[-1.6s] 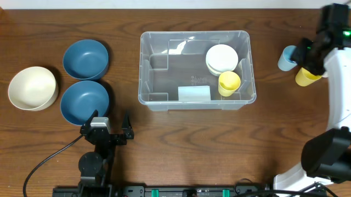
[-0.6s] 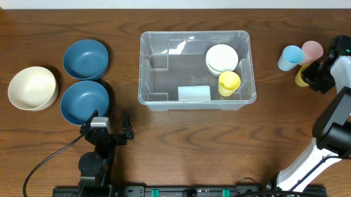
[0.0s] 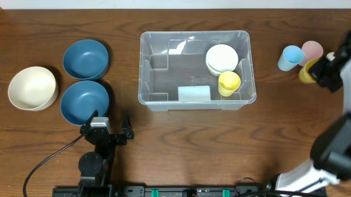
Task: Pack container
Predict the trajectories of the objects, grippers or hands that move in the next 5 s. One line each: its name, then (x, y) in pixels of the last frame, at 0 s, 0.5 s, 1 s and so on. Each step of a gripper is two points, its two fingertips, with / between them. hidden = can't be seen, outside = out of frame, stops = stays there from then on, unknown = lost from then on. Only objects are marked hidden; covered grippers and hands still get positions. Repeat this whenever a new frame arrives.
yellow cup: (310, 71) (274, 70) (237, 68) (229, 75) (230, 81) stops
robot's right gripper: (318, 78)/(318, 78) (267, 53)/(267, 53) (237, 71)/(237, 71) (241, 78)/(241, 78) (237, 80)/(244, 82) (239, 67)/(247, 70) (291, 47)/(301, 55) (289, 58)/(297, 66) (292, 56)/(300, 65) (295, 53)/(303, 63) (293, 61)/(299, 66)

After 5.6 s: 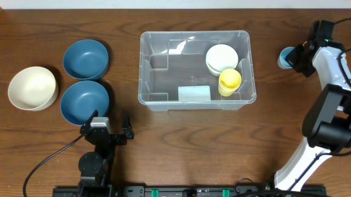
light blue cup: (288, 57) (273, 43) (228, 61) (232, 71) (230, 76) stops
robot's right gripper: (295, 64)/(295, 64) (276, 48)/(276, 48) (238, 65)/(238, 65) (244, 75)/(245, 75) (241, 76)/(245, 77) (244, 74)/(252, 77) (315, 55)/(329, 70) (338, 60)/outside (336, 64)/(349, 78) (345, 65)/outside (342, 65)/outside

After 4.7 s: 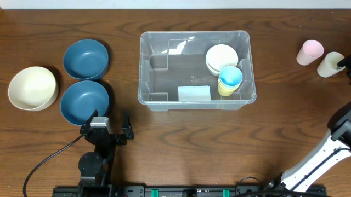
cream cup: (332, 65) (332, 66) (333, 68) (326, 50) (282, 28) (236, 43) (231, 64) (231, 72) (230, 76) stops
robot's right gripper: (340, 68)/outside (344, 67)/outside (343, 75)/(343, 75) (350, 60)/(350, 60) (281, 24)/(281, 24) (240, 50)/(240, 50) (241, 61)/(241, 61) (243, 70)/(243, 70) (234, 69)/(250, 69) (270, 33)/(285, 38) (304, 44)/(316, 52)

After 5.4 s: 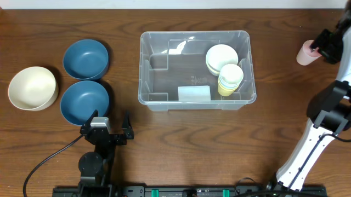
pink cup: (310, 53) (310, 53) (309, 55) (309, 43) (252, 37) (244, 51) (237, 65) (234, 73) (232, 75) (230, 76) (231, 78)
robot's right gripper: (315, 51)/(327, 60) (319, 49)/(330, 58) (315, 62)/(315, 62) (316, 47)/(316, 47) (257, 44)/(258, 44) (245, 61)/(245, 61) (243, 71)/(243, 71) (242, 79)/(243, 79) (237, 81)/(245, 82) (231, 83)/(239, 83) (234, 84)/(235, 84)

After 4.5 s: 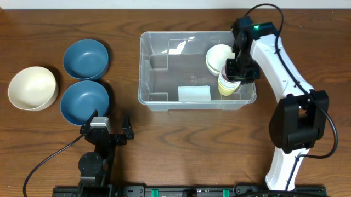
yellow cup: (229, 82) (229, 84) (230, 86) (232, 88) (234, 89) stops
light blue cup: (229, 80) (230, 82) (231, 84) (232, 86) (234, 87) (236, 87) stops
cream cup: (230, 78) (231, 80) (232, 82) (233, 84) (235, 85) (236, 85) stops
pink cup: (230, 76) (231, 78) (233, 80) (234, 82) (236, 83) (237, 83) stops
yellow cup: (228, 84) (229, 87) (229, 89) (231, 91) (233, 91) stops
robot's right gripper: (231, 83)/(239, 83) (234, 84)/(235, 84) (236, 87)/(237, 87) (241, 89)/(243, 89) (236, 89)/(249, 90) (236, 88)/(248, 88) (238, 76)/(251, 76) (237, 58)/(258, 59) (254, 49)/(284, 57) (287, 49)/(316, 62) (306, 51)/(335, 68)

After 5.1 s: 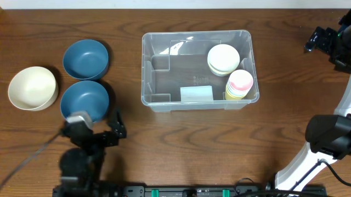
dark blue bowl: (84, 103) (84, 103) (84, 103) (84, 103) (84, 103) (84, 103) (83, 87) (97, 63) (137, 64) (176, 65) (177, 67)
robot's left gripper: (88, 112)/(117, 107) (79, 79)/(114, 77) (89, 86)/(117, 81) (95, 97)/(116, 92) (103, 96)/(112, 94) (108, 97)/(109, 97) (104, 87)/(104, 87) (155, 66)/(155, 66) (187, 77)/(187, 77) (191, 82)/(191, 83) (190, 79)/(194, 84)

